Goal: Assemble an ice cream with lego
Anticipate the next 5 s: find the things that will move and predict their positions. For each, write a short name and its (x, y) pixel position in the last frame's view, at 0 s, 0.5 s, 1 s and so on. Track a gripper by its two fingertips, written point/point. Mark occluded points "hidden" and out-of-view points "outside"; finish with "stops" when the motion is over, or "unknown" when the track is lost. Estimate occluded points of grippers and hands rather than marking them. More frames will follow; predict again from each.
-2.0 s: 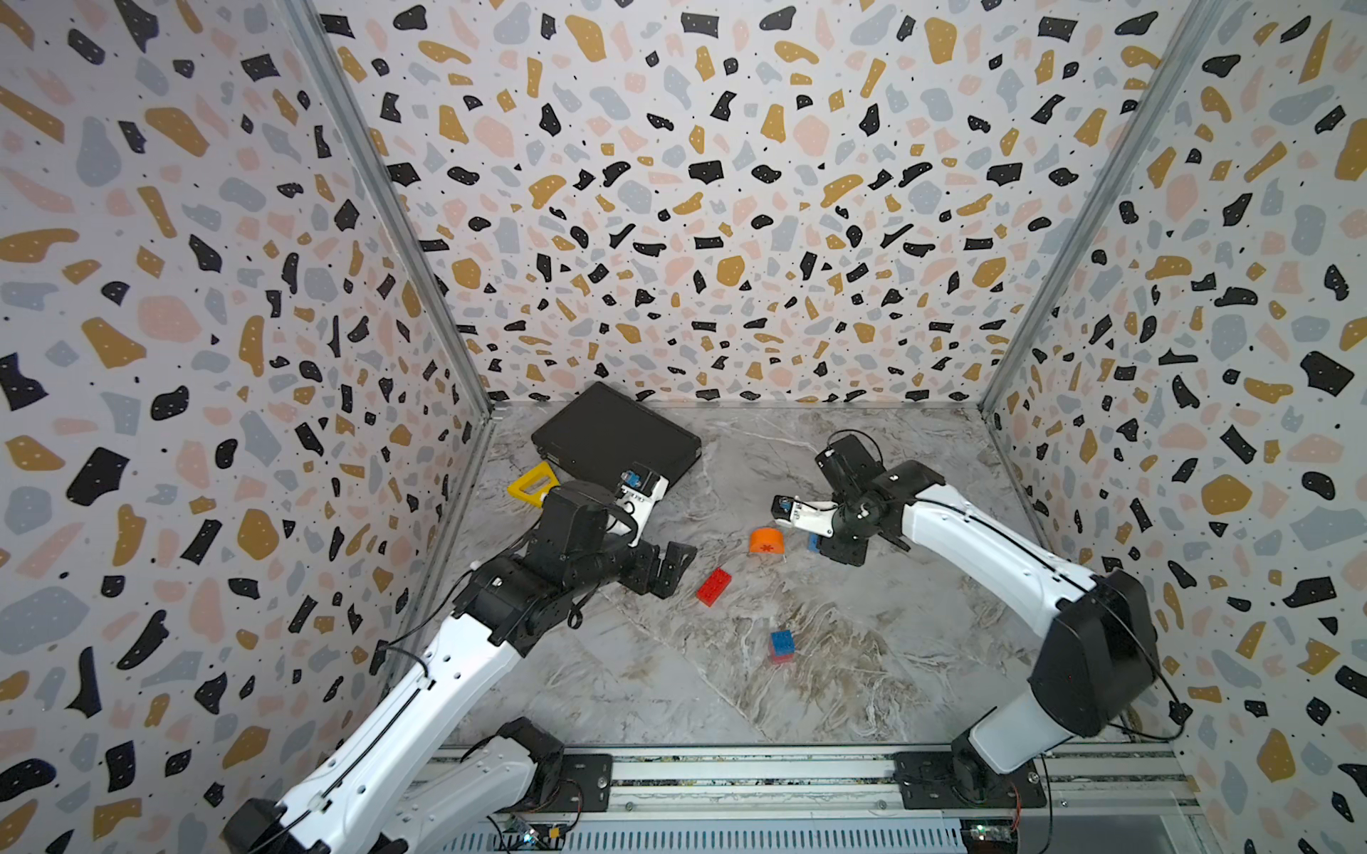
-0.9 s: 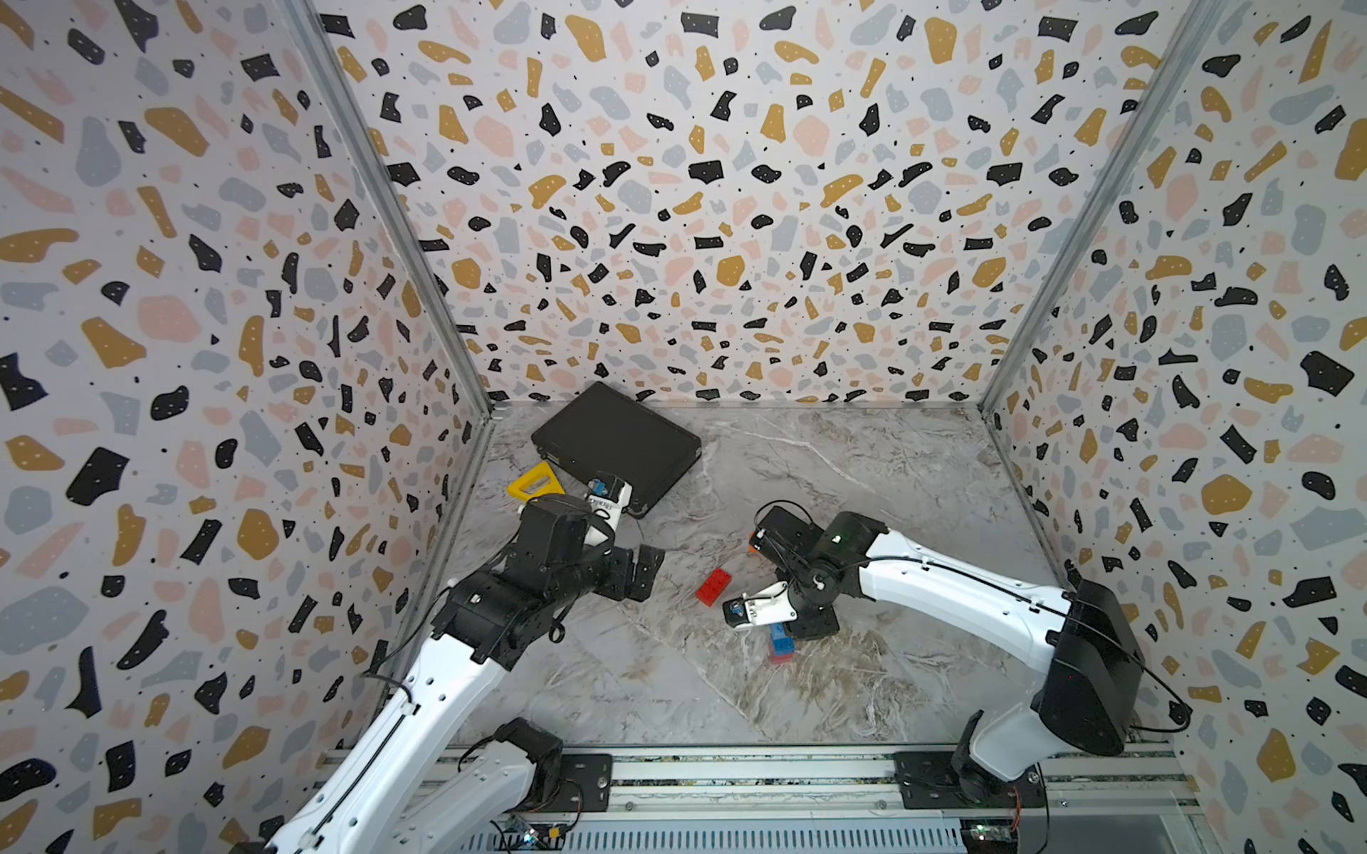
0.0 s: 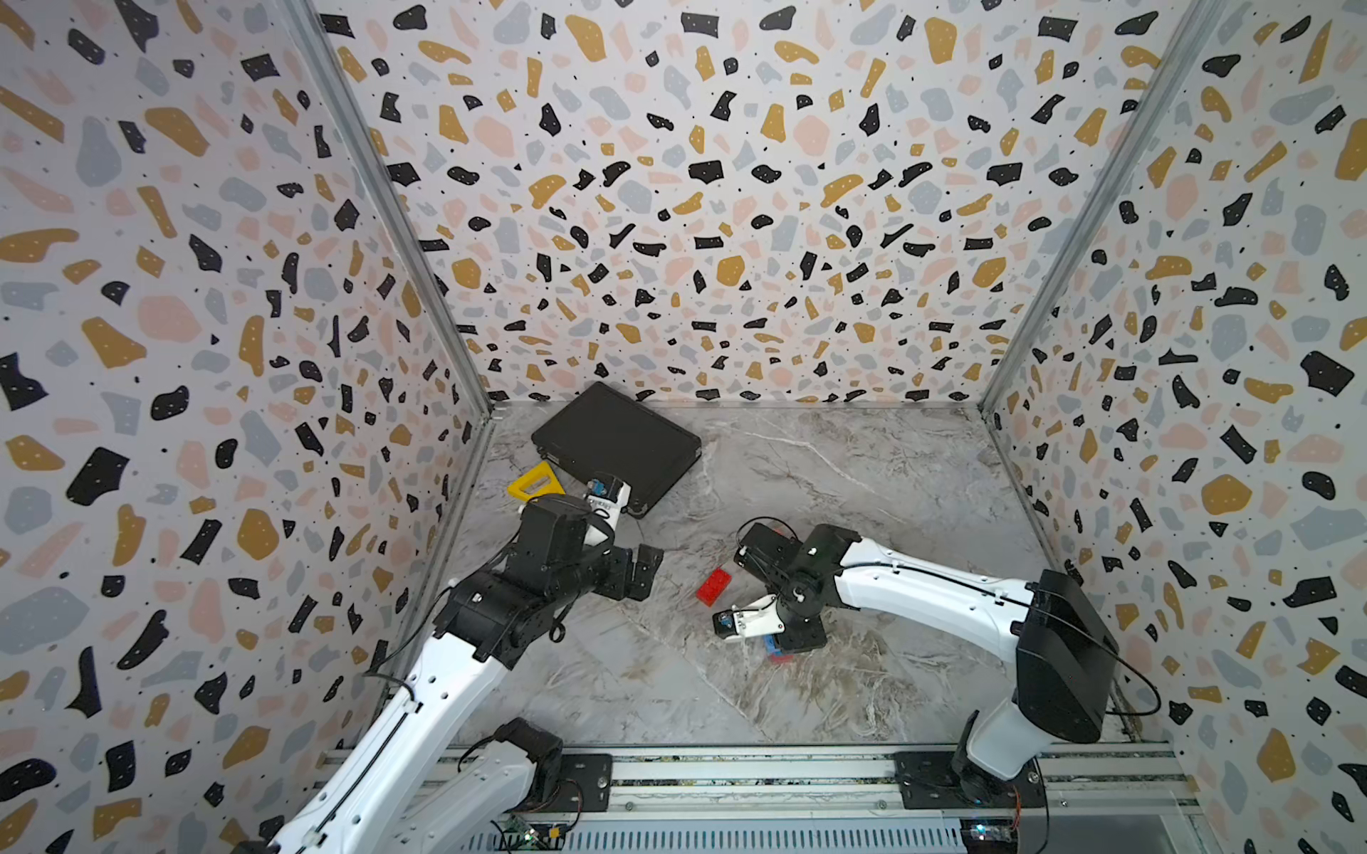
light blue lego brick: (782, 638) (780, 640) hidden hidden hidden (801, 613) (794, 610) stops
blue, red and white lego stack: (782, 645) (782, 645) (782, 645) hidden (777, 617) (796, 626) stops
left gripper: (662, 551)/(645, 598) (662, 551)/(645, 598) (662, 551)/(645, 599) (662, 551)/(643, 602) (660, 551)/(643, 600) (660, 551)/(643, 600) (660, 551)/(644, 599) (662, 551)/(646, 598) (667, 551)/(650, 595) (687, 558)/(669, 591) (717, 575)/(697, 595)
right gripper: (788, 649)/(786, 632) (786, 651)/(784, 634) (786, 650)/(785, 633) (776, 631)/(781, 616) (768, 619)/(776, 605) (799, 619)/(796, 604) (801, 617)/(794, 602) (796, 617)/(787, 601) (794, 611)/(789, 592) (806, 600)/(810, 579) (827, 601)/(836, 582)

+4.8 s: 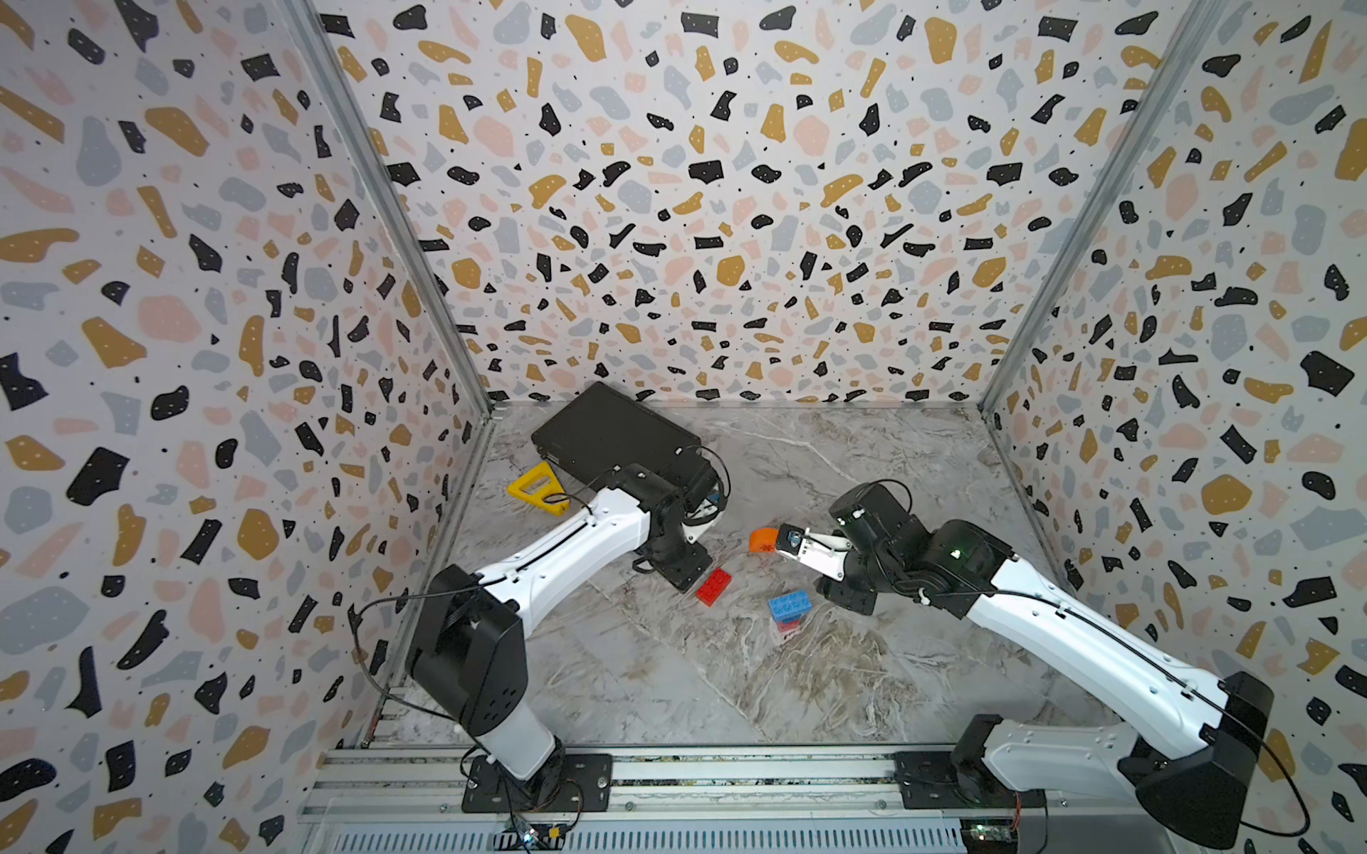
left gripper: (711, 568)/(692, 591) (723, 583)/(703, 595) (726, 583)/(704, 584) (726, 587)/(702, 581) (723, 594)/(699, 583) (722, 596)/(698, 583) (720, 596)/(701, 583) (720, 596)/(701, 583) (720, 596)/(701, 583) (732, 593)/(712, 586) (748, 594)/(729, 591)
right gripper: (827, 602)/(835, 583) (827, 600)/(838, 581) (831, 602)/(842, 583) (831, 602)/(842, 583) (831, 602)/(842, 583) (831, 602)/(842, 583) (831, 602)/(842, 583) (831, 602)/(842, 583) (829, 602)/(839, 583) (873, 590)/(868, 563) (911, 579)/(894, 544)

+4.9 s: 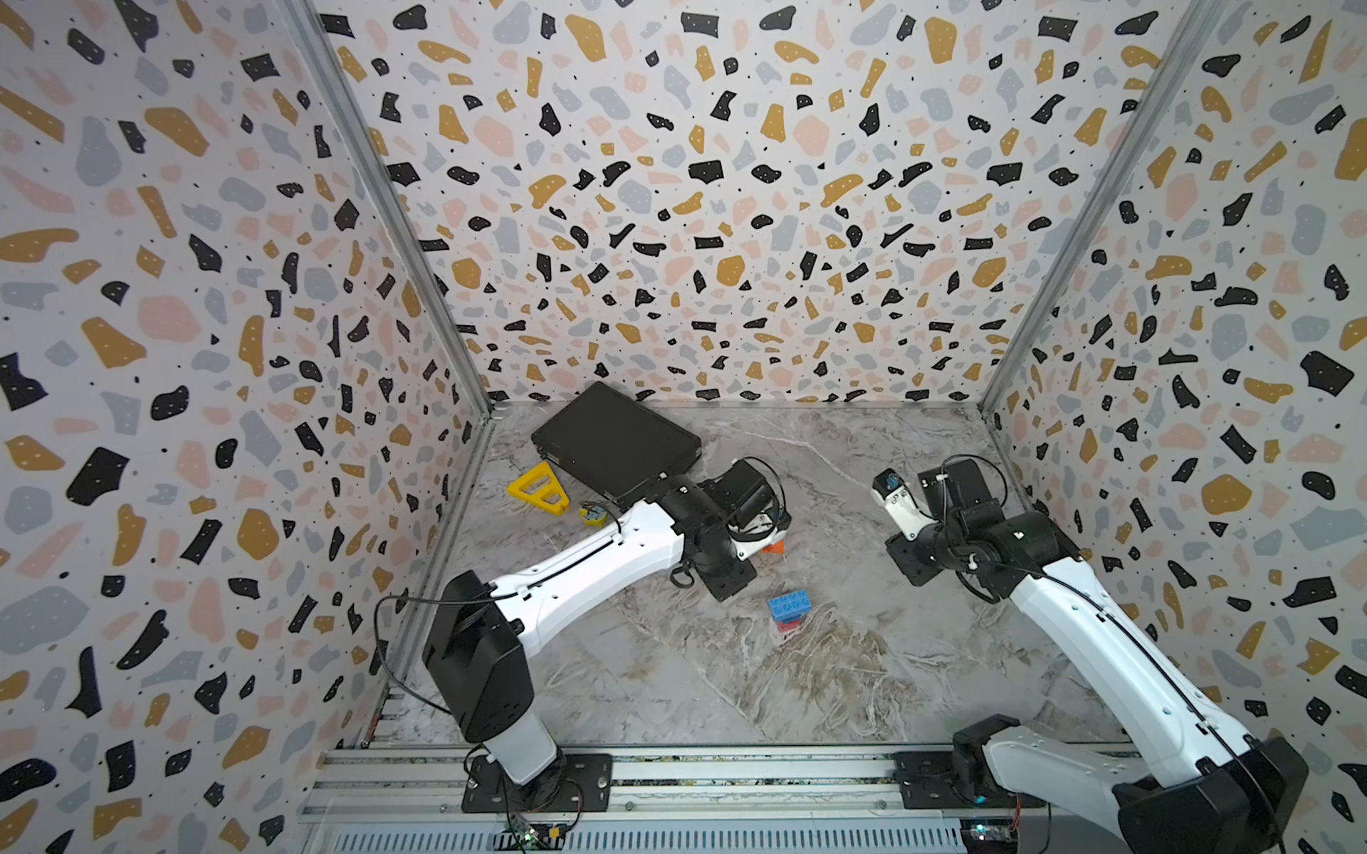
left gripper: (741, 591)/(722, 589) (775, 604)/(757, 597) (796, 610)/(781, 600) stops

